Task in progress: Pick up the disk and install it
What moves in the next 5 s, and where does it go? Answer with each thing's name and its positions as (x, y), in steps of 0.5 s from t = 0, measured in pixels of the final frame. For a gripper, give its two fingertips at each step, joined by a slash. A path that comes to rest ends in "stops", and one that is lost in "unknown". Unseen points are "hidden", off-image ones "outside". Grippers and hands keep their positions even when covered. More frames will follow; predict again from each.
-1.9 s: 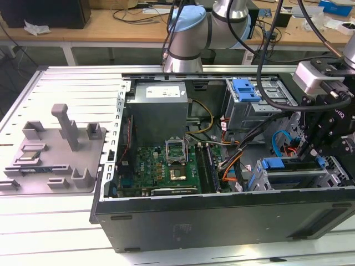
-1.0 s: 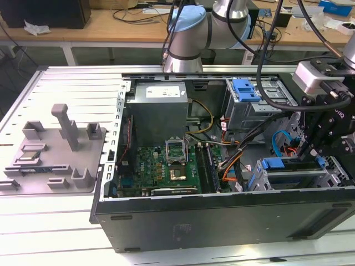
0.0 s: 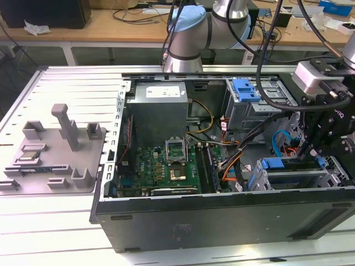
gripper: (303, 156)/(305, 159) (301, 151)/(309, 162) (302, 149)/(310, 160) (303, 146)/(311, 157) (306, 141)/(314, 152) (308, 134)/(316, 145) (308, 128)/(317, 139) (308, 125)/(317, 135) stops

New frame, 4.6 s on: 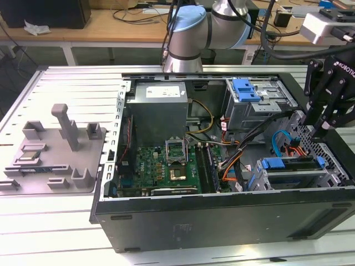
gripper: (308, 125)/(317, 135) (307, 123)/(315, 134) (304, 122)/(312, 132) (300, 123)/(308, 134) (300, 127)/(308, 138) (298, 129)/(306, 139) (297, 130)/(305, 141) (296, 132)/(304, 142) (295, 133)/(303, 143) (294, 134)/(302, 144) (294, 135)/(301, 146)

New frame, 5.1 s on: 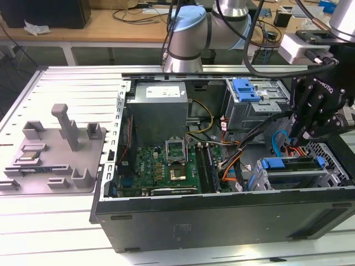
blue SATA cable's plug: (292, 144) (291, 145) (290, 145) (290, 145) (290, 145) (291, 146) (291, 147) (293, 149) (295, 152) stops
gripper: (294, 137)/(299, 145) (294, 138)/(299, 146) (295, 141)/(297, 143) (295, 141)/(297, 143) (295, 141)/(297, 143) (296, 141)/(297, 144) (297, 142)/(299, 145) (299, 144)/(301, 147) (301, 146)/(303, 149) stops

